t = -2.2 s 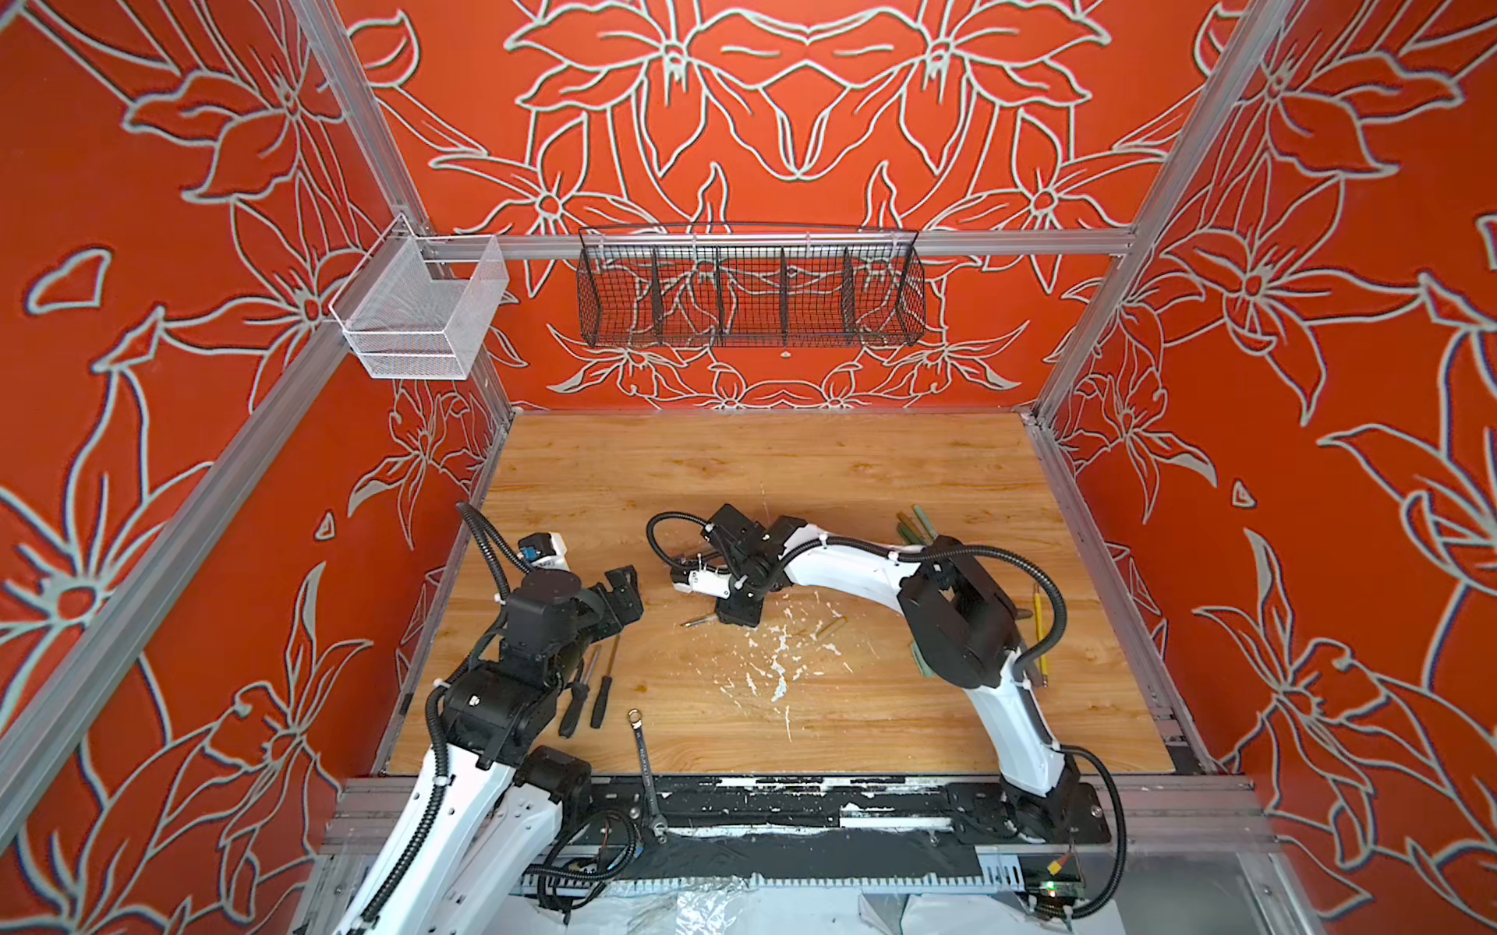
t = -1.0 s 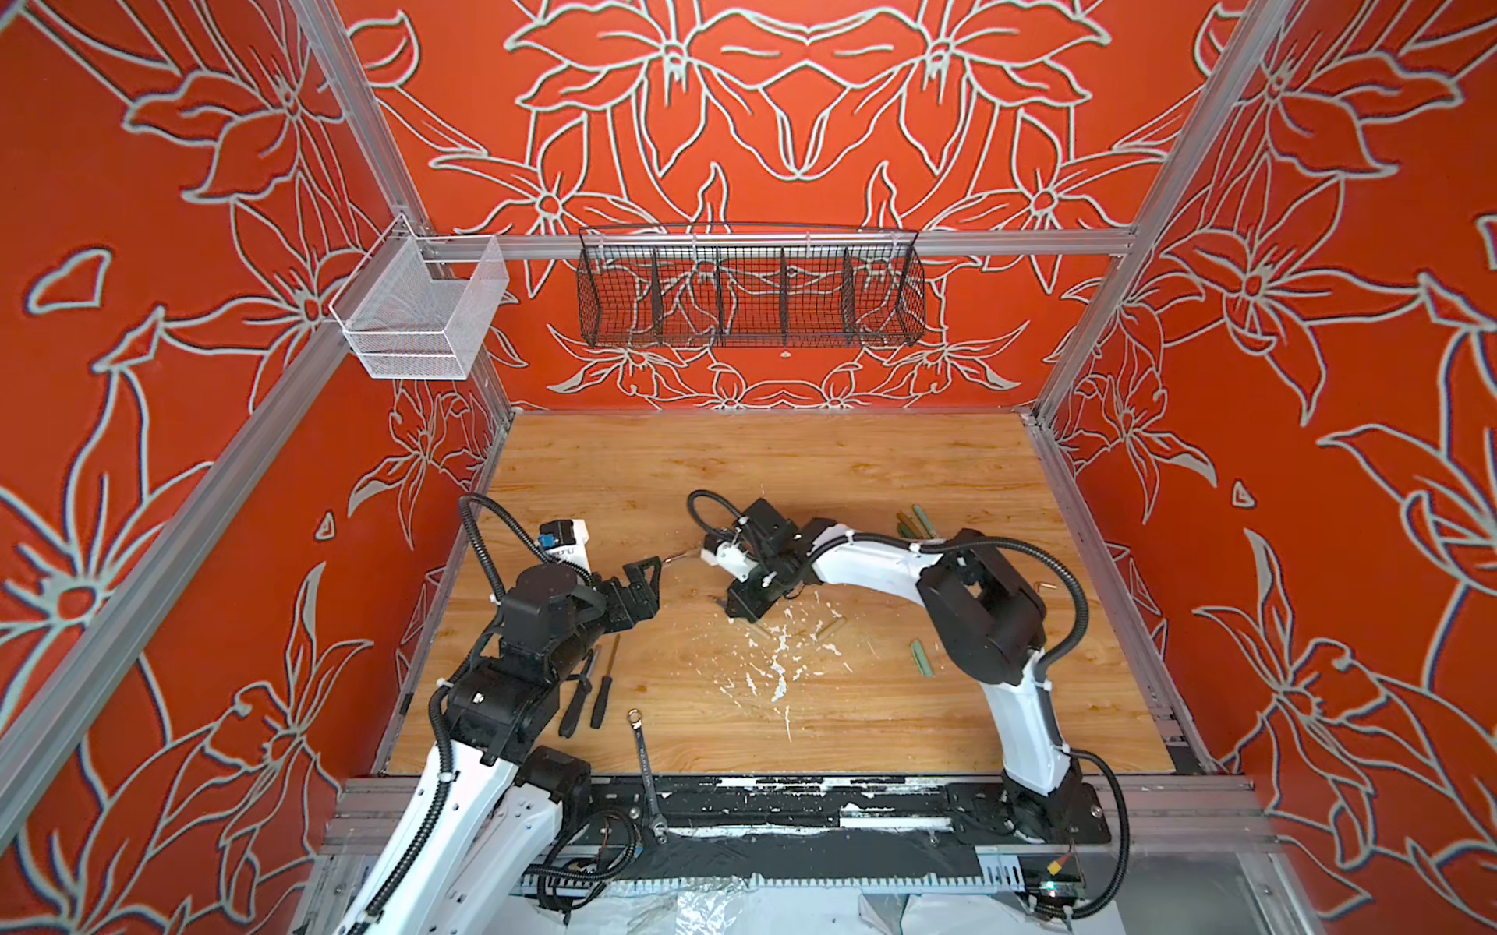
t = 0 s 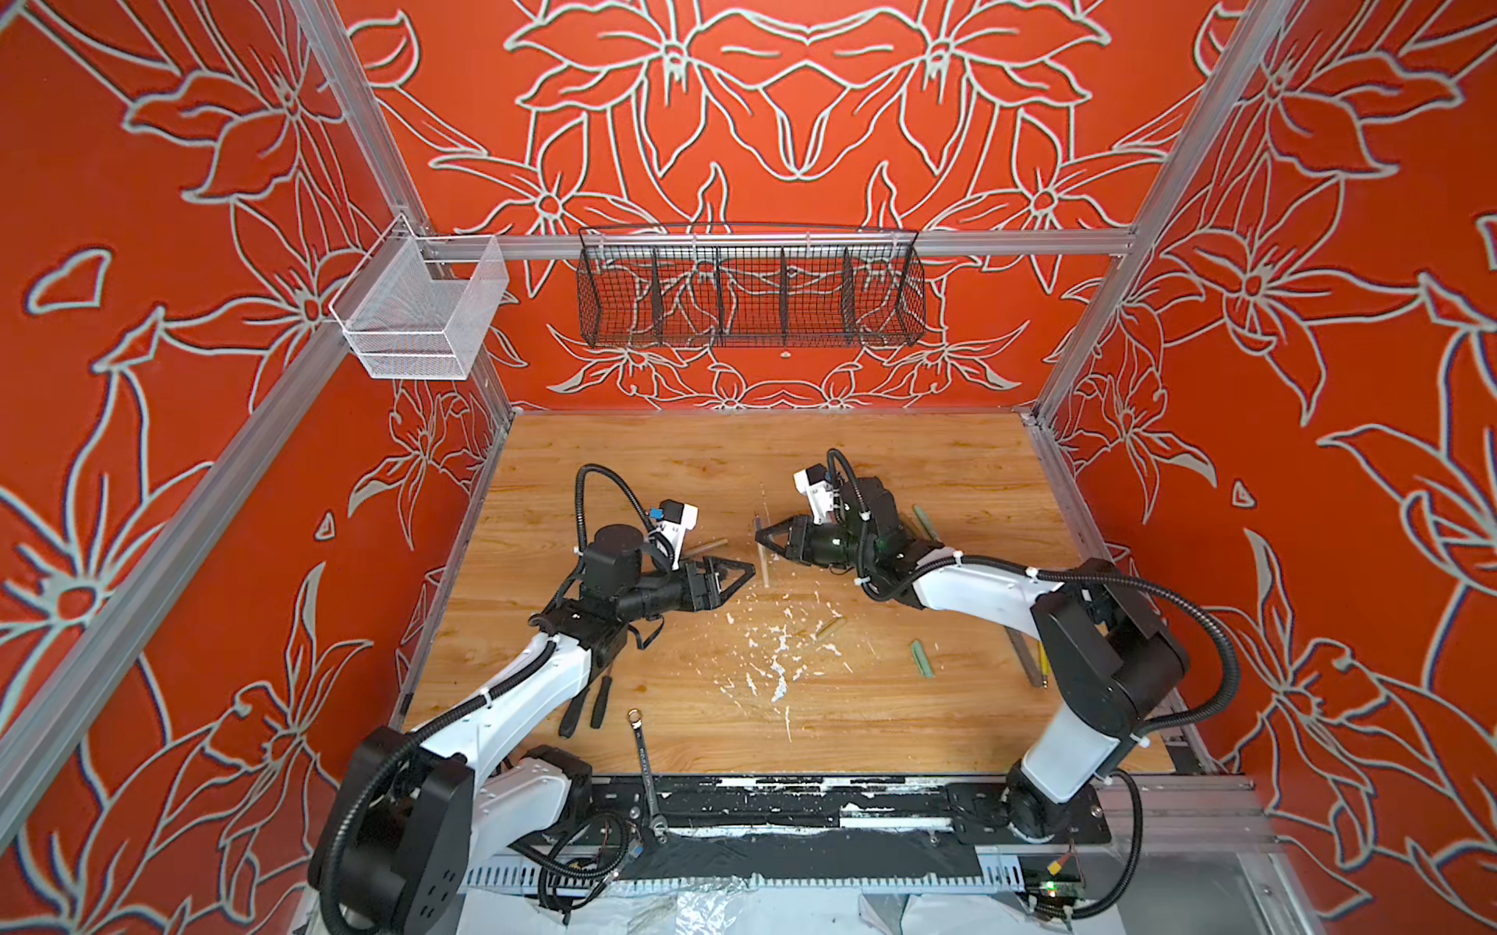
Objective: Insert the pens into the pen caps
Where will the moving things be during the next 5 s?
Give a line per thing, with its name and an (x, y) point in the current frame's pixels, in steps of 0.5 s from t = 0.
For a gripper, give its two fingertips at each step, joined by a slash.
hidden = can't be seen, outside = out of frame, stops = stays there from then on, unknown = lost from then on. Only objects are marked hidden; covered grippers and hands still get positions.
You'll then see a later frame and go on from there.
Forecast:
pinkish beige pen: (763, 556) (766, 554) (770, 554) (768, 557) (762, 561) (756, 566) (757, 566) (758, 566) (777, 569) (812, 583) (819, 598)
light green pen cap: (922, 659) (922, 659) (922, 659) (922, 659) (922, 659) (922, 659) (919, 660) (917, 661) (909, 656) (897, 644) (896, 643)
robot's left gripper: (727, 569)/(750, 572) (753, 566)/(764, 568) (771, 560)/(774, 561) (771, 563)/(772, 563) (762, 566)/(763, 566) (756, 581)/(757, 581) (756, 581)/(757, 582) (757, 579)/(759, 579) (771, 584)/(771, 584) (805, 608)/(806, 608) (808, 631)/(809, 632)
robot's right gripper: (756, 536)/(758, 538) (758, 526)/(760, 527) (762, 531)/(763, 532) (766, 538)/(773, 539) (839, 599)/(873, 599) (902, 647)/(940, 650) (906, 654)/(930, 657) (911, 652)/(923, 654) (907, 648)/(913, 648) (887, 620)/(888, 620) (853, 562)/(858, 563)

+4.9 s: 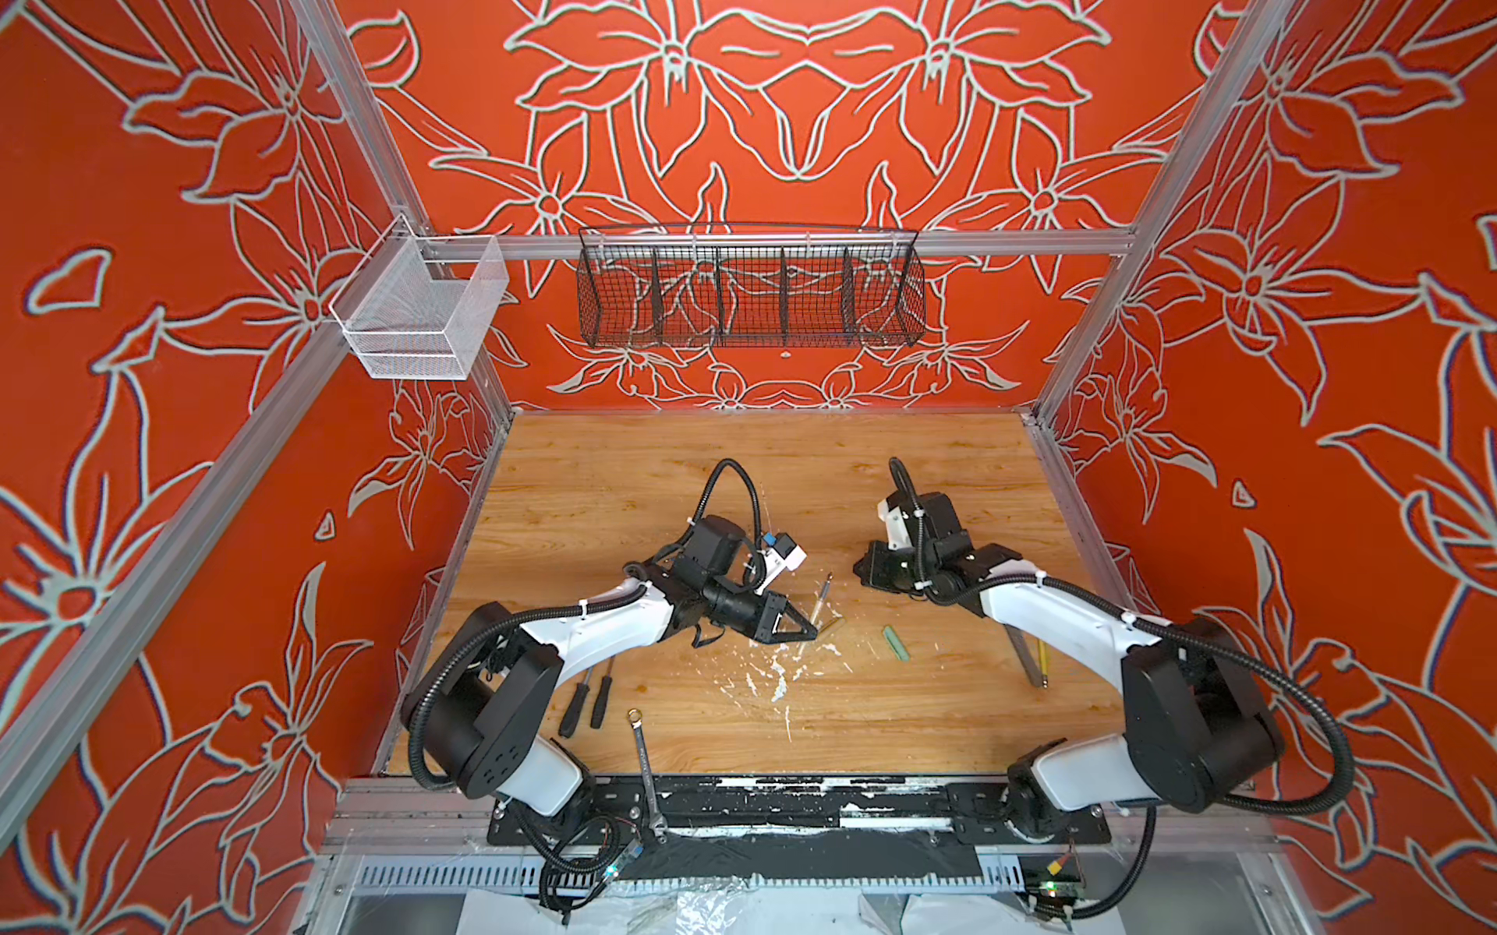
light green pen cap: (896, 643) (896, 643) (896, 643) (887, 641) (878, 636) (859, 583) (843, 546) (834, 539) (829, 542) (822, 542) (815, 538)
robot's right gripper: (854, 567)/(856, 568) (865, 620)/(893, 621) (882, 651)/(901, 651) (878, 640)/(885, 641) (872, 634)/(877, 634) (855, 589)/(860, 591) (841, 541)/(844, 543) (829, 541)/(832, 543) (825, 544)/(829, 546) (817, 546)/(821, 548) (809, 542)/(813, 544)

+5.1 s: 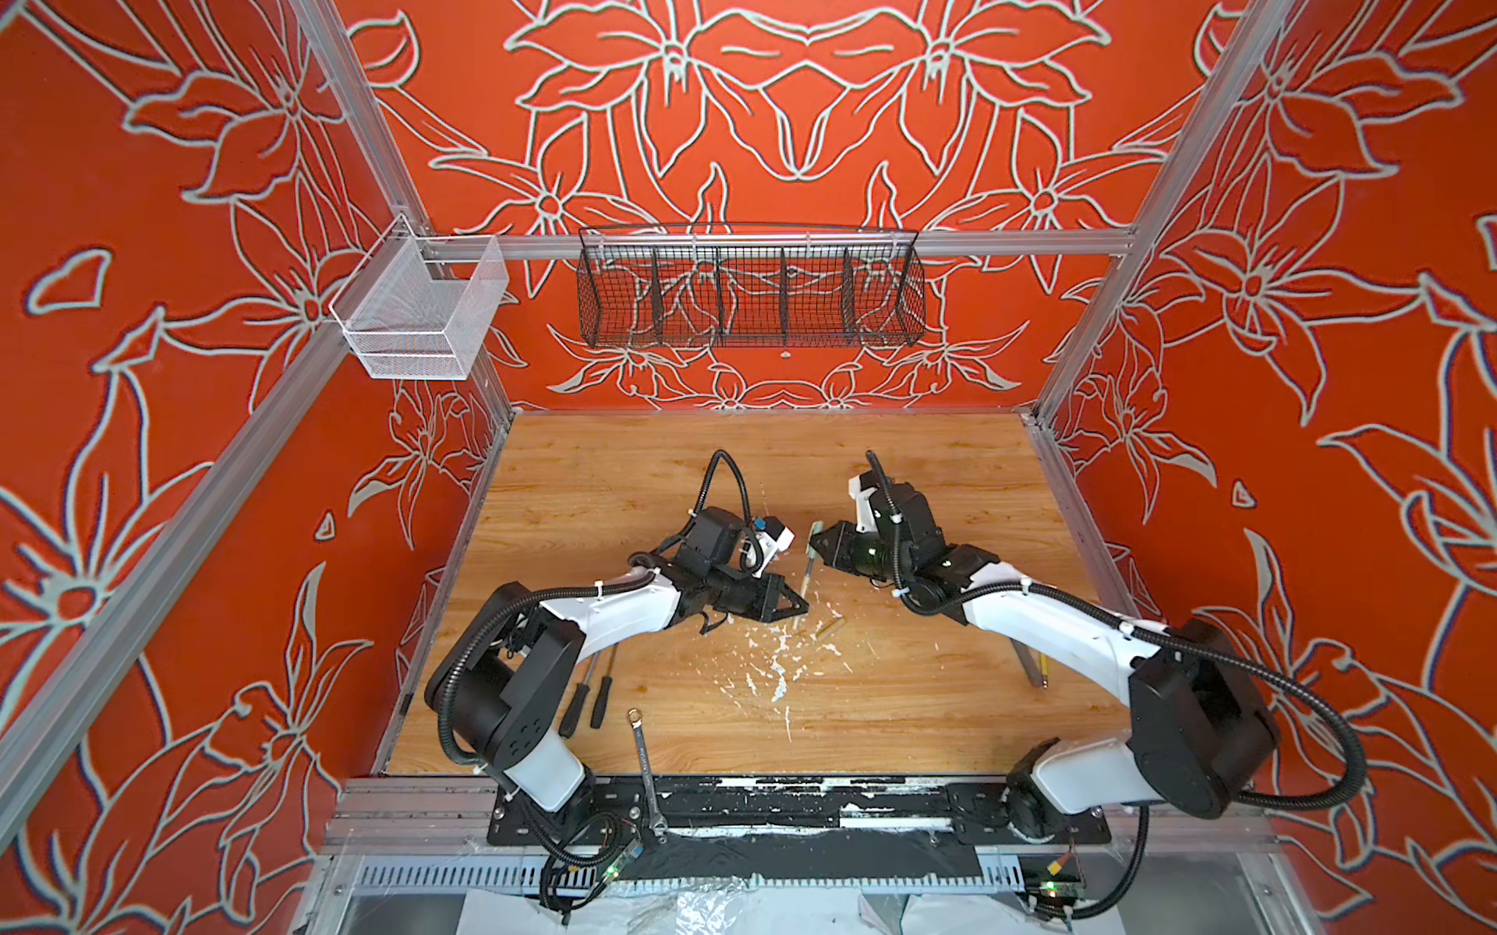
pinkish beige pen: (807, 582) (802, 583) (795, 584) (795, 584) (795, 580) (793, 580) (799, 564) (800, 568) (805, 590) (848, 613) (899, 586)
light green pen cap: (814, 538) (809, 542) (802, 549) (802, 546) (802, 538) (802, 538) (800, 521) (801, 525) (806, 553) (841, 582) (884, 558)
robot's left gripper: (799, 601)/(801, 602) (796, 596)/(797, 596) (792, 597)/(793, 597) (794, 590)/(796, 590) (794, 581)/(795, 581) (791, 579)/(793, 580) (801, 563)/(802, 563) (797, 567)/(798, 567) (797, 558)/(804, 560) (789, 526)/(815, 538) (751, 526)/(788, 532)
robot's right gripper: (809, 542)/(813, 543) (803, 552)/(807, 553) (797, 558)/(801, 559) (796, 557)/(800, 558) (796, 547)/(799, 548) (796, 547)/(799, 548) (796, 529)/(800, 530) (796, 532)/(799, 534) (802, 552)/(805, 553) (851, 598)/(856, 599) (886, 556)/(891, 555)

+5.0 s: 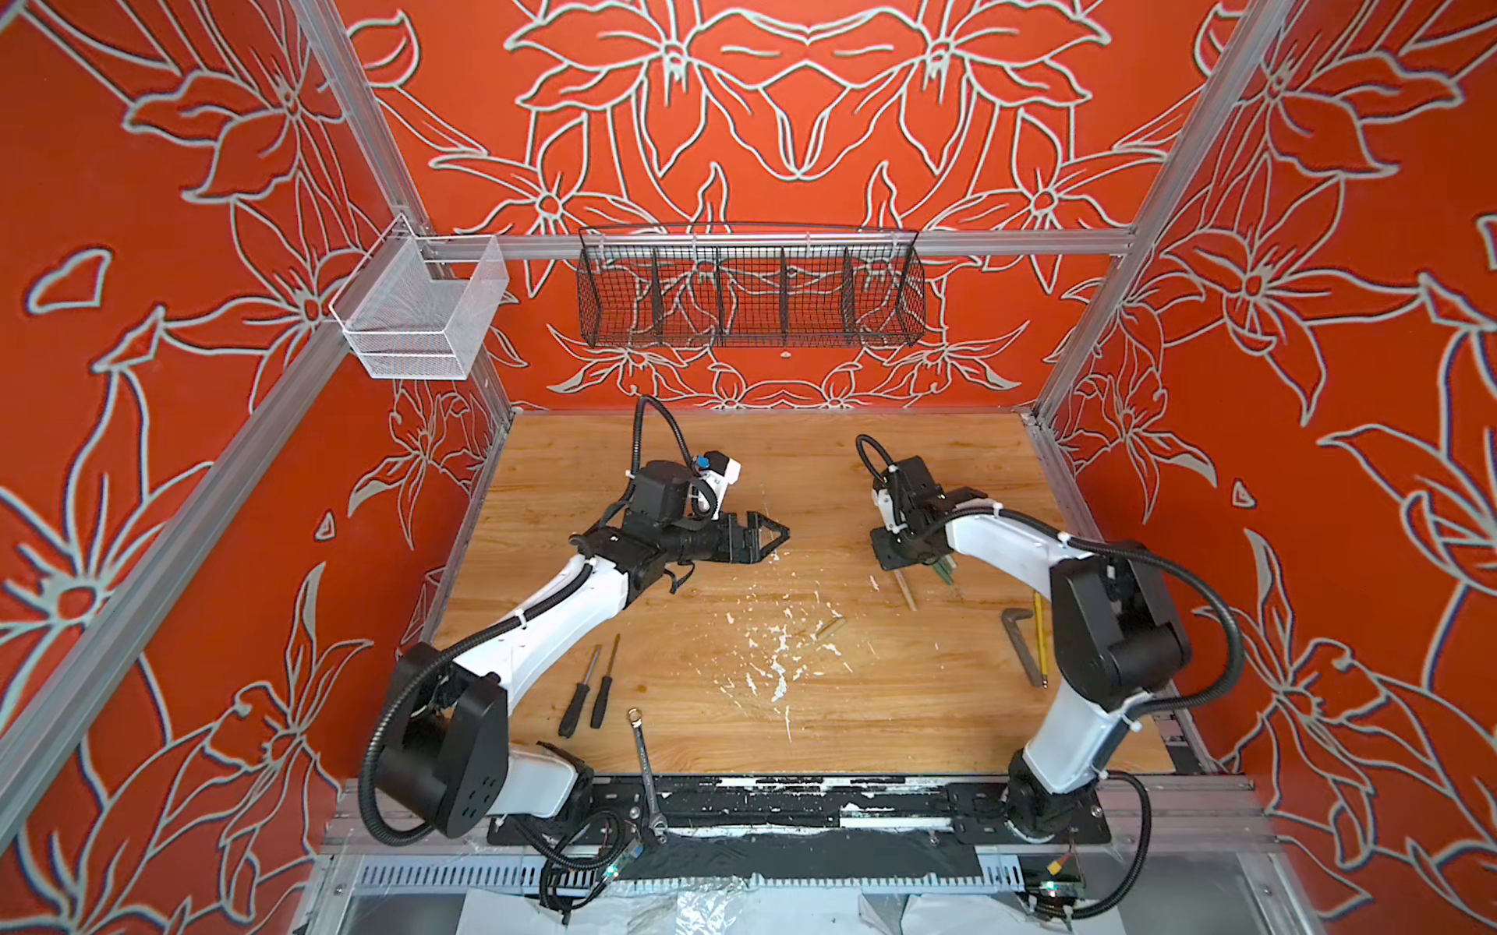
tan pen: hidden (695, 549) (695, 549) (695, 549) (695, 549) (695, 549) (695, 561) (719, 546) (741, 532) stops
robot's left gripper: (746, 528)/(784, 533) (655, 554)/(703, 544) (602, 582)/(654, 564) (590, 590)/(643, 572) (586, 590)/(640, 573) (582, 589)/(637, 572) (589, 590)/(642, 572) (629, 578)/(673, 565) (703, 567)/(737, 569) (735, 553)/(753, 559) (756, 557)/(762, 562)
robot's right gripper: (887, 554)/(891, 553) (852, 557)/(884, 543) (741, 560)/(763, 536) (709, 565)/(726, 539) (689, 575)/(700, 548) (684, 574)/(688, 564) (681, 577)/(683, 573) (714, 542)/(717, 541) (729, 522)/(732, 522) (740, 521)/(742, 521) (743, 522)/(745, 522)

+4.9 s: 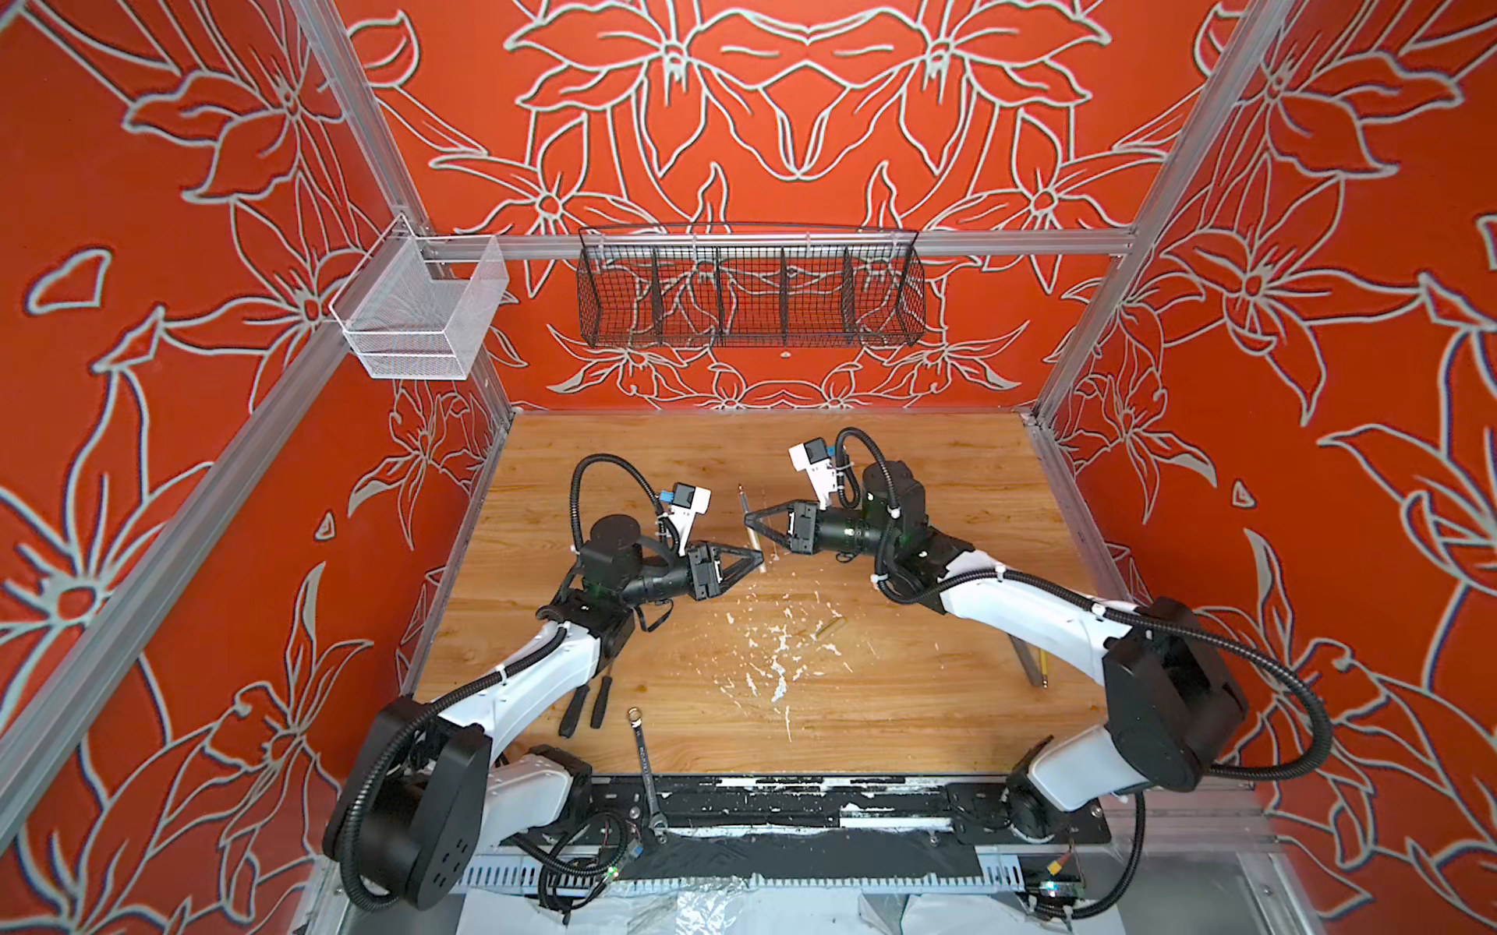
tan pen: (751, 526) (748, 533) (744, 538) (712, 556) (699, 551) stops
robot's left gripper: (752, 556)/(760, 560) (761, 556)/(763, 557) (755, 558)/(757, 559) (718, 571)/(721, 571) (709, 570)/(712, 570) stops
robot's right gripper: (744, 521)/(746, 521) (741, 529)/(742, 528) (761, 544)/(774, 541) (803, 614)/(834, 611) (809, 636)/(842, 636) (799, 624)/(825, 625) (795, 618)/(816, 619) (779, 625)/(800, 623) (780, 654)/(800, 647) (800, 637)/(825, 632) (796, 651)/(822, 646)

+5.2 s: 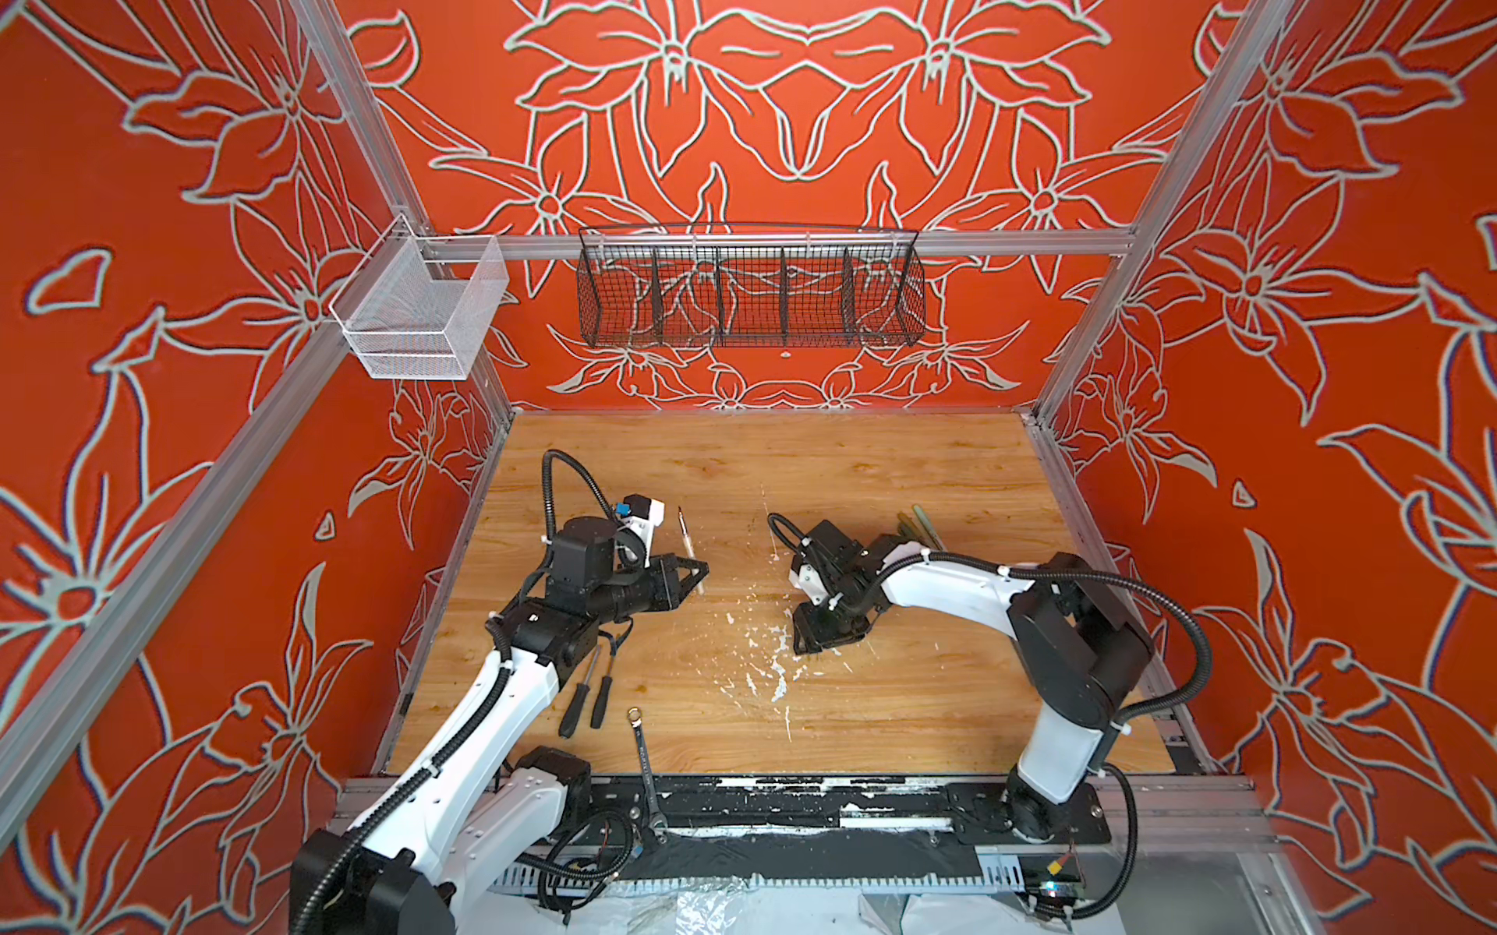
tan pen: (688, 547) (686, 547) (685, 547) (685, 547) (685, 547) (695, 552) (720, 565) (772, 602) (791, 610) stops
olive brown pen cap: hidden hidden hidden hidden hidden hidden (812, 596) (808, 574) (805, 564) stops
robot's left gripper: (701, 566)/(704, 566) (700, 565)/(702, 565) (698, 566)/(700, 566) (700, 565)/(703, 565) (701, 565)/(703, 565) (700, 566)/(702, 566) (724, 576)/(726, 576) (778, 633)/(780, 633) (793, 638)/(795, 639) stops
robot's right gripper: (793, 652)/(818, 646) (806, 648)/(821, 641) (818, 638)/(820, 636) (817, 639)/(822, 635) (815, 641)/(823, 636) (814, 635)/(819, 631) (809, 606)/(814, 604) (804, 567)/(809, 567) (802, 559)/(807, 559) stops

